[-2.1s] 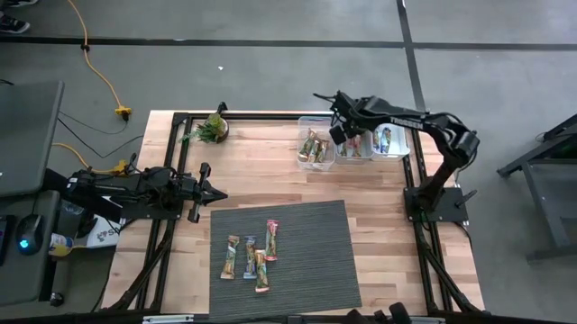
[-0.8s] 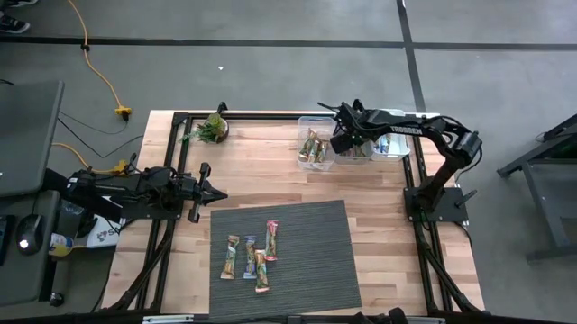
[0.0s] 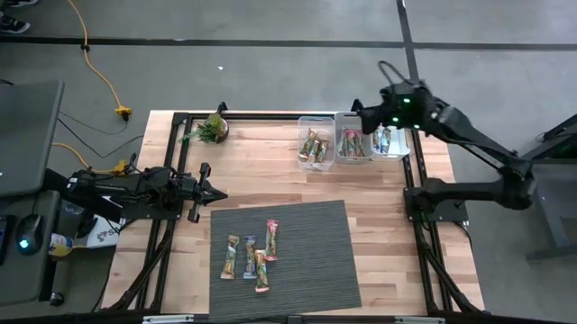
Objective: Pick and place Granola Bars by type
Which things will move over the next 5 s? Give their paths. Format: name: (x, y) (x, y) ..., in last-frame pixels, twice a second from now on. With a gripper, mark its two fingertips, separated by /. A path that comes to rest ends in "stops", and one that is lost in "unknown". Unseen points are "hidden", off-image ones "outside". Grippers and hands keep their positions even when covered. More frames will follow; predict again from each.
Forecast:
robot's right gripper: (355, 113)/(362, 110) (367, 131)/(367, 130) (369, 144)/(369, 144) (382, 154)/(382, 154) (386, 164)/(386, 164) (373, 179)/(373, 179) (364, 190)/(364, 190) stops

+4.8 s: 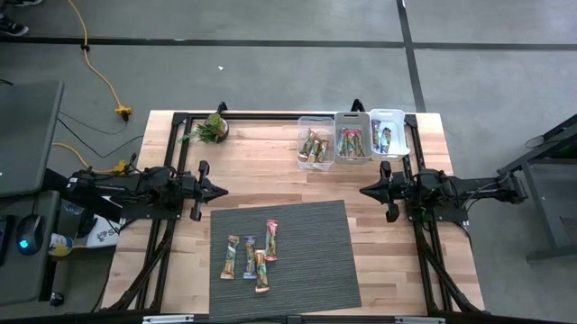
robot's left gripper: (228, 193)/(228, 193) (229, 193)/(229, 193) (228, 185)/(228, 185) (206, 159)/(206, 159) (193, 138)/(193, 138) (198, 154)/(198, 154) (201, 183)/(201, 183) (215, 201)/(215, 201) (218, 212)/(218, 212) (223, 227)/(223, 227) (225, 253)/(225, 253)

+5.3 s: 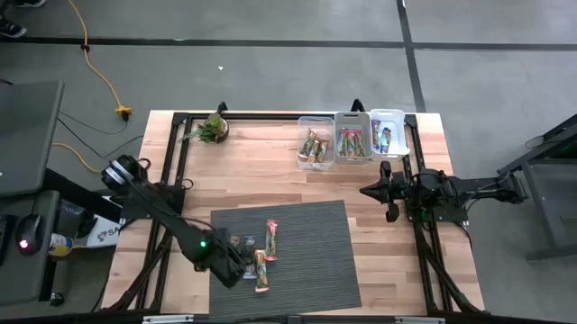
brown granola bar: (230, 257) (230, 257) (230, 257) (230, 257) (231, 257) (231, 258) (232, 258) hidden hidden (283, 219) (294, 210)
robot's left gripper: (235, 264)/(235, 264) (230, 263)/(231, 263) (223, 255)/(237, 255) (225, 254)/(239, 255) (227, 257)/(241, 258) (228, 259)/(240, 260) (231, 259)/(236, 260) (229, 259)/(233, 259) (242, 236)/(246, 238) (275, 223)/(279, 227) (294, 210)/(297, 216)

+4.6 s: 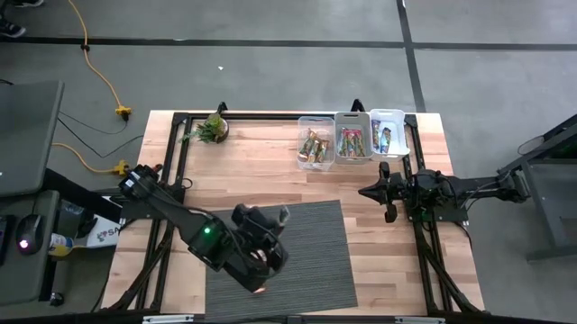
brown granola bar: (283, 219) (297, 208) (316, 169) (335, 130) (325, 75) (325, 101) (313, 127) (307, 142) stops
robot's left gripper: (281, 221)/(285, 225) (296, 207)/(299, 213) (318, 180)/(322, 186) (335, 128)/(338, 134) (328, 78)/(332, 79) (326, 101)/(330, 101) (316, 126)/(319, 126) (312, 140)/(315, 140) (307, 138)/(317, 140) (312, 133)/(322, 137) (319, 108)/(327, 115)

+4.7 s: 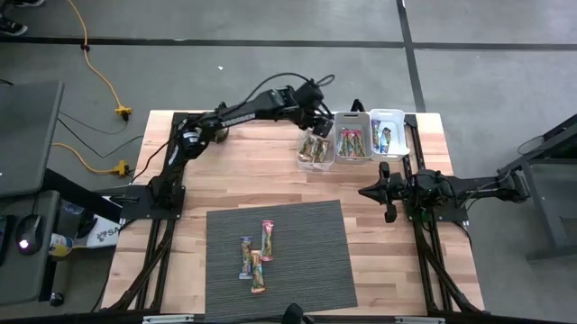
robot's left gripper: (316, 123)/(325, 128) (313, 97)/(321, 106) (291, 93)/(296, 106) (261, 103)/(265, 118) (237, 127)/(242, 137) (233, 168)/(240, 171) (235, 196)/(243, 196) (234, 230)/(246, 229) (232, 247)/(246, 246) (239, 249)/(253, 248) (240, 245)/(253, 245)

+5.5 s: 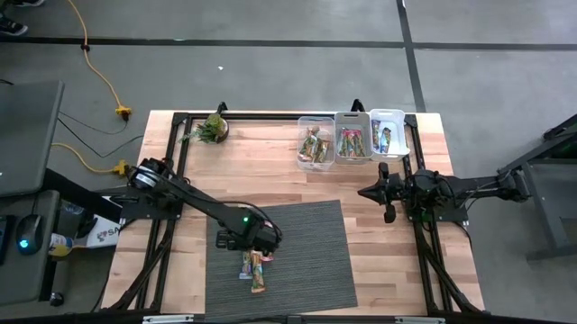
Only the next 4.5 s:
blue granola bar: (246, 257) (246, 258) (246, 259) (244, 258) (245, 250) (251, 238) hidden hidden (337, 129) (345, 130)
robot's left gripper: (242, 248)/(255, 249) (241, 247)/(254, 248) (243, 248)/(253, 249) (245, 246)/(250, 247) (243, 238)/(248, 239) (264, 212)/(269, 215) (294, 188)/(298, 193) (323, 163)/(327, 169) (341, 116)/(343, 121) (352, 118)/(353, 122)

